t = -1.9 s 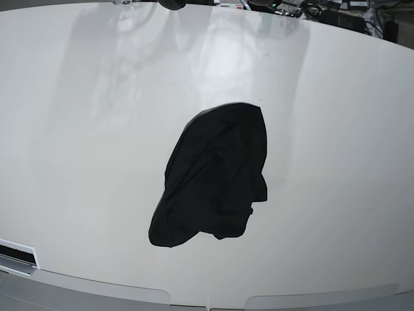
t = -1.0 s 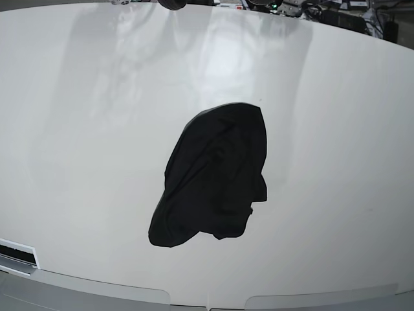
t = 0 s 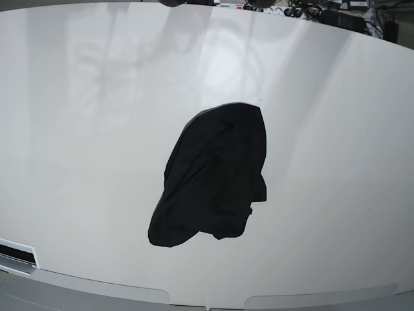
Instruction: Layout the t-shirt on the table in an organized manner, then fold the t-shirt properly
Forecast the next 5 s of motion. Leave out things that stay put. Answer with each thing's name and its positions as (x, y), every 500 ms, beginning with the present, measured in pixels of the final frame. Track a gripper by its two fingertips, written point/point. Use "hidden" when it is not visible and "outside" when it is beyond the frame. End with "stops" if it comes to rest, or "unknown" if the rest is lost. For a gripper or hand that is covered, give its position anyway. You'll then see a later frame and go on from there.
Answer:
black t-shirt: (212, 176) (212, 176) (212, 176) (212, 176) (212, 179) (212, 182) (211, 185) (195, 202) (179, 182) (217, 160) (201, 168)
robot's left gripper: outside (316, 11)/(316, 11) (323, 98)/(323, 98) (341, 132)/(340, 132) stops
robot's right gripper: outside outside (126, 78)/(125, 79) (167, 131)/(166, 132) (214, 154)/(196, 172) (214, 172)/(209, 177) (226, 234)/(224, 236) (152, 274)/(149, 275) (188, 240)/(186, 241) (253, 184)/(252, 186) (160, 237)/(131, 246)

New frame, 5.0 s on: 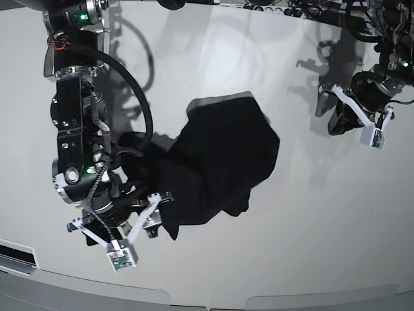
black t-shirt: (201, 168) (200, 168) (200, 168) (190, 173) (196, 169) (201, 148) (200, 135) (194, 136) (187, 140) (197, 157) (224, 174)
robot's left gripper: (342, 130)/(341, 130) (342, 130)/(341, 130) (342, 130)/(342, 130) (342, 130)/(341, 130) (342, 126)/(341, 126) (343, 123)/(342, 123) (315, 130)/(297, 119) (262, 143)/(246, 128) (249, 161)/(247, 160) (294, 199)/(292, 198) (338, 222)/(336, 221)
robot's right gripper: (164, 237)/(135, 248) (238, 165)/(220, 190) (253, 113)/(238, 135) (209, 128)/(203, 134) (212, 189)/(209, 193) (241, 119)/(238, 125) (203, 126)/(199, 131) (193, 130)/(190, 135) (192, 114)/(189, 118) (163, 138)/(160, 142) (124, 169)/(96, 182)

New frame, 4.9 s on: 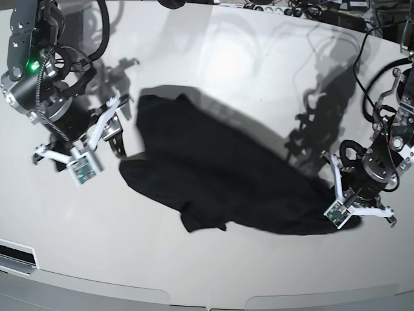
black t-shirt: (223, 176) (228, 167) (230, 162) (217, 174) (204, 186) (199, 191) (204, 186) (209, 181) (208, 184) (216, 176) (231, 162)
robot's left gripper: (341, 224)/(340, 223) (329, 217)/(328, 216) (329, 211)/(328, 210) (332, 208)/(331, 207) (344, 241)/(342, 240) (325, 225)/(324, 224) (320, 192)/(318, 191) (326, 199)/(324, 198) (326, 199)/(324, 198) (323, 203)/(322, 202) (331, 241)/(309, 223)
robot's right gripper: (129, 160)/(105, 174) (190, 108)/(170, 135) (212, 98)/(194, 116) (184, 158)/(182, 161) (109, 215)/(105, 217) (104, 218)/(82, 226) (160, 181)/(144, 200) (168, 149)/(151, 165) (164, 158)/(160, 161) (208, 147)/(206, 149) (286, 79)/(285, 83)

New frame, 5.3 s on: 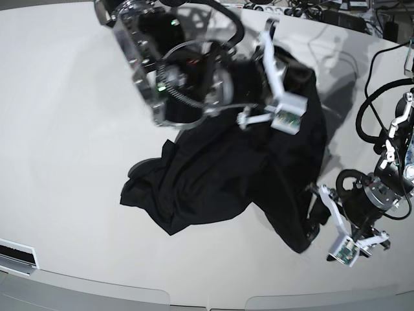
black t-shirt: (245, 159) (255, 163) (257, 163) (257, 161) (257, 161) (257, 161) (254, 163) (254, 162) (251, 169) (236, 192) (226, 231)
robot's left gripper: (343, 263)/(318, 249) (379, 268)/(345, 260) (372, 251)/(343, 234) (309, 207)/(289, 179) (296, 121)/(277, 95) (282, 99)/(263, 76) (288, 98)/(288, 98) (309, 90)/(289, 68) (311, 90)/(310, 89) (374, 177)/(373, 176) outside
robot's right gripper: (313, 70)/(312, 73) (319, 59)/(313, 86) (311, 66)/(304, 94) (215, 181)/(195, 200) (159, 202)/(139, 217) (163, 192)/(147, 201) (147, 222)/(145, 223) (143, 217)/(142, 218) (143, 217)/(142, 218) (110, 244)/(108, 245) (76, 271)/(74, 273)

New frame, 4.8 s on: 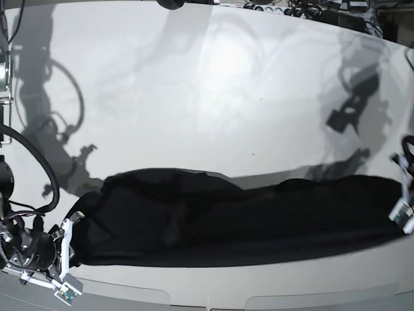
black t-shirt: (220, 219) (231, 231) (223, 193) (211, 221) (200, 248) (197, 250) (196, 242) (191, 228) (183, 205) (191, 179) (193, 157)
robot's left gripper: outside outside outside outside outside outside outside outside (397, 210)/(397, 208) (403, 213)/(403, 211) (398, 180)/(398, 178)
robot's right gripper: (88, 257)/(87, 258) (77, 258)/(76, 260) (82, 252)/(81, 253) outside (13, 299)/(11, 300) outside outside outside (10, 267)/(9, 269) (49, 184)/(48, 186) (63, 123)/(63, 126)

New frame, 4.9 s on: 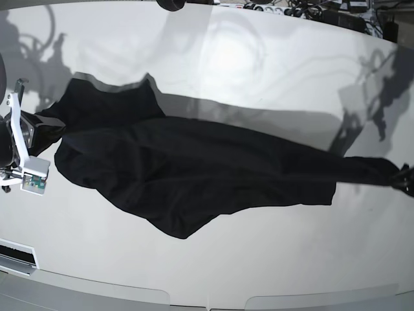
black t-shirt: (193, 158) (195, 154) (197, 151) (197, 150) (197, 145) (199, 139) stops
robot's left gripper: (400, 194)/(400, 192) (388, 153)/(388, 151) (390, 154)/(389, 152) (391, 154)/(391, 152) (392, 137)/(391, 132) (409, 194)/(398, 161) outside (404, 181)/(387, 185) (358, 179)/(341, 181) (351, 184)/(350, 184) (338, 186)/(338, 186)
robot's right gripper: (64, 126)/(64, 129) (68, 111)/(67, 114) (85, 109)/(84, 112) (90, 108)/(89, 111) (91, 88)/(90, 98) (86, 85)/(82, 124) (79, 127)/(74, 169) (86, 134)/(80, 173) (93, 120)/(86, 158) (103, 156)/(86, 185) (132, 150)/(131, 151)

